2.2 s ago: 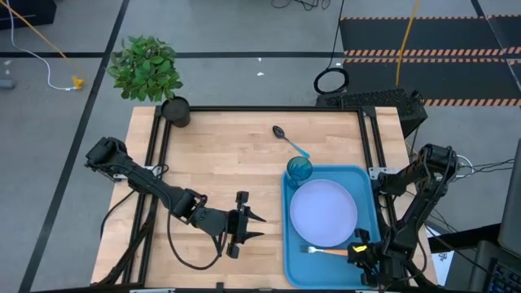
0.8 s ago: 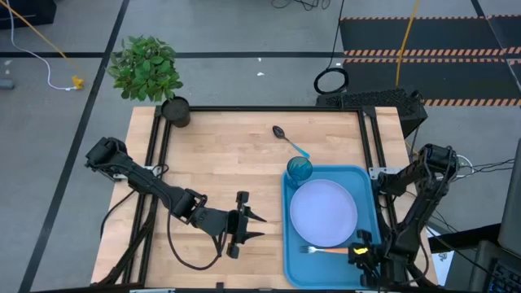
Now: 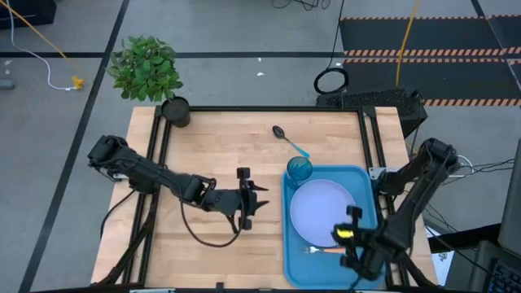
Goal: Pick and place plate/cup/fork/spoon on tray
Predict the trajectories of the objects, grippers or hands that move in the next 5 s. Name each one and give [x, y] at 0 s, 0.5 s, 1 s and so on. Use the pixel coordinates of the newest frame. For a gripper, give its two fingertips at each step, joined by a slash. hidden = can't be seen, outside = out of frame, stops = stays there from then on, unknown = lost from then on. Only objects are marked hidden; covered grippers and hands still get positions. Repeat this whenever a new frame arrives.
robot's left gripper: [268, 190]/[268, 201] [259, 165]/[260, 174] [247, 151]/[249, 159] [240, 153]/[242, 162] [240, 153]/[242, 162] [244, 152]/[246, 161] [249, 151]/[251, 160] stops
robot's right gripper: [332, 232]/[332, 232] [327, 169]/[327, 169] [304, 129]/[304, 129] [291, 120]/[291, 120] [282, 135]/[284, 131] [284, 136]/[286, 132] [282, 140]/[285, 136] [282, 140]/[284, 136] [284, 138]/[286, 134] [287, 140]/[290, 135] [287, 140]/[288, 138]

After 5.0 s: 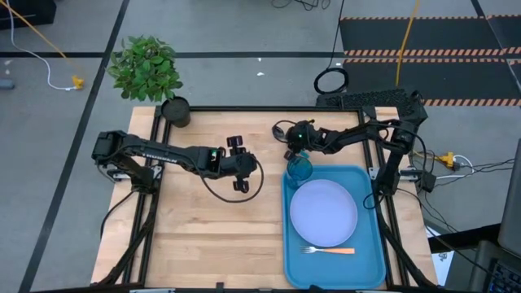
black spoon with teal handle: [291, 142] [294, 139] [303, 135] [316, 139] [322, 160] [327, 200] [330, 239] [329, 263] [327, 268] stops
robot's left gripper: [251, 154]/[252, 163] [251, 155]/[252, 164] [252, 158]/[253, 167] [261, 171]/[263, 181] [262, 176]/[264, 186] [264, 192]/[266, 202] [263, 208]/[265, 219] [266, 217]/[269, 228] stops
robot's right gripper: [287, 140]/[288, 138] [289, 137]/[289, 137] [297, 133]/[297, 133] [312, 135]/[312, 135] [315, 157]/[315, 157] [320, 195]/[320, 194] [327, 240]/[327, 239] [320, 271]/[320, 271] stops

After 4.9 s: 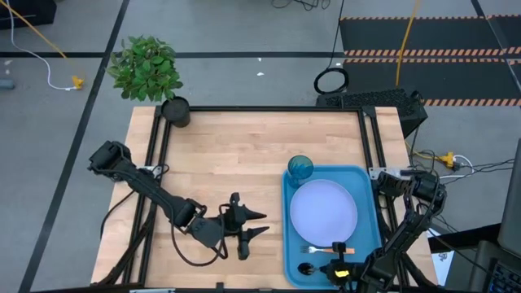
robot's left gripper: [267, 216]/[269, 227] [267, 216]/[269, 227] [267, 216]/[269, 227] [268, 218]/[269, 230] [267, 204]/[268, 215] [256, 168]/[258, 177] [249, 164]/[251, 172] [238, 165]/[240, 175] [233, 158]/[236, 167] [230, 164]/[232, 173] [225, 170]/[227, 180]
robot's right gripper: [320, 269]/[320, 269] [320, 268]/[320, 267] [321, 272]/[321, 267] [327, 261]/[326, 256] [335, 213]/[335, 213] [338, 199]/[338, 199] [331, 197]/[331, 197] [324, 194]/[324, 194] [323, 190]/[323, 190] [322, 184]/[322, 184] [322, 174]/[322, 174]

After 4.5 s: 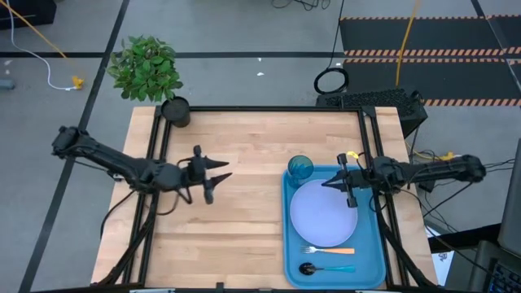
robot's left gripper: [230, 164]/[232, 173] [225, 170]/[227, 180] [225, 171]/[226, 181] [221, 168]/[223, 178] [215, 179]/[215, 179] [215, 179]/[215, 179] [211, 178]/[211, 178] [204, 175]/[204, 176] [203, 175]/[203, 176] [203, 179]/[203, 180] [204, 175]/[204, 176]
robot's right gripper: [322, 184]/[322, 184] [322, 174]/[322, 174] stops

